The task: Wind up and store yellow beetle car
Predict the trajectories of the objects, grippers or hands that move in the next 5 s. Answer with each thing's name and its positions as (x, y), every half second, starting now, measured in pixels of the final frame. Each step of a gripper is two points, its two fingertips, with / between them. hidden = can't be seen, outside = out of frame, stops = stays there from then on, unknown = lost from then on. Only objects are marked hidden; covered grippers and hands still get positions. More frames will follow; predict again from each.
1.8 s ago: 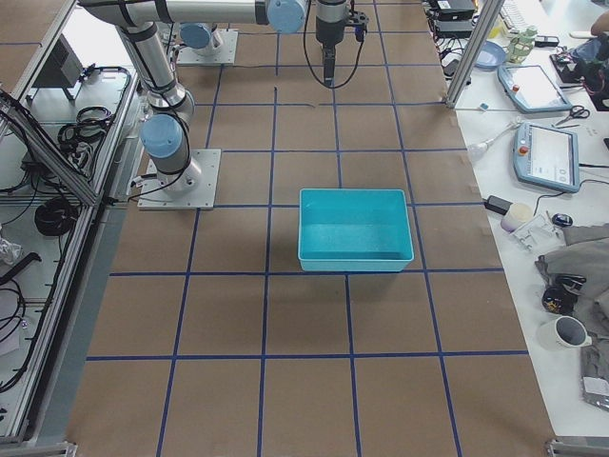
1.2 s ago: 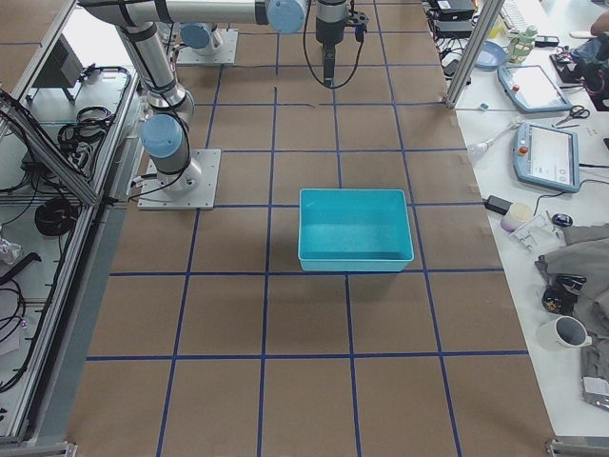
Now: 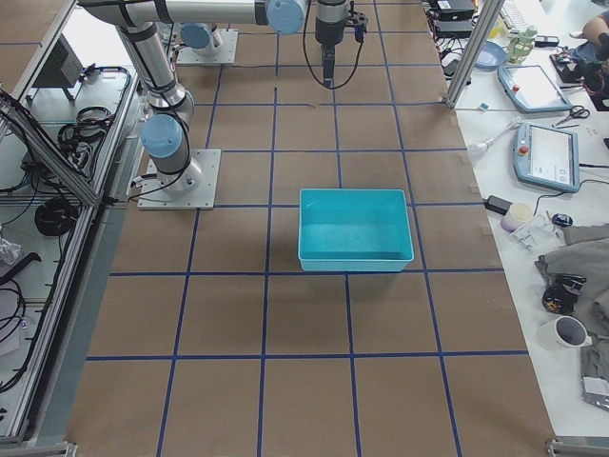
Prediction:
robot's left gripper: outside outside outside outside outside outside (332, 1)/(318, 8) (339, 17)/(321, 21) (339, 32)/(322, 34) (338, 34)/(322, 34) (337, 38)/(321, 38)

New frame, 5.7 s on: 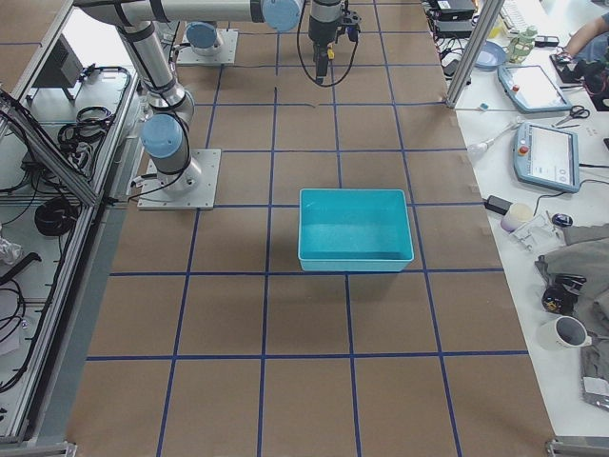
robot's left gripper: (336, 42)/(321, 43) (337, 45)/(322, 46) (335, 47)/(323, 47) (334, 48)/(325, 47) (333, 47)/(325, 47) (333, 45)/(324, 45) (333, 40)/(324, 40) (332, 36)/(323, 36) (331, 32)/(323, 32) (331, 31)/(322, 31) (335, 28)/(320, 28)

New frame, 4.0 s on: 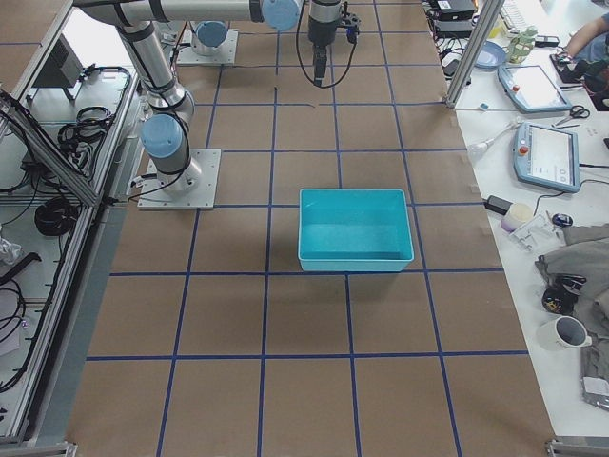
yellow beetle toy car: hidden hidden (330, 56) (335, 83) (344, 132) (353, 176) (356, 188) stops
robot's left gripper: (331, 32)/(323, 32) (331, 31)/(322, 31) (336, 28)/(319, 28) (338, 26)/(320, 27) (340, 26)/(324, 30) (343, 14)/(331, 22) (337, 0)/(333, 11) outside outside outside outside
robot's right gripper: (316, 66)/(317, 85) (316, 66)/(317, 85) (316, 66)/(317, 85) (317, 66)/(317, 85) (317, 66)/(318, 85) (319, 72)/(321, 90) (335, 85)/(344, 102) (341, 111)/(363, 124) (346, 147)/(371, 157) (346, 169)/(372, 172) (345, 177)/(370, 180)

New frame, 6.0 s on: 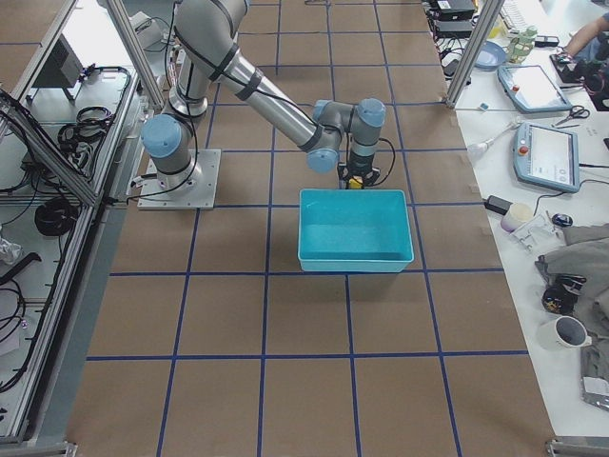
yellow beetle toy car: (356, 188) (364, 174) (371, 161) (369, 176) (360, 207) (356, 219) (352, 231) stops
robot's right gripper: (346, 187)/(363, 190) (351, 179)/(364, 181) (362, 150)/(376, 152) (364, 173)/(379, 176) (347, 211)/(362, 215) (341, 224)/(355, 229) (343, 223)/(357, 227) (344, 200)/(372, 210) (341, 147)/(358, 167) (342, 93)/(348, 113) (335, 81)/(335, 100)

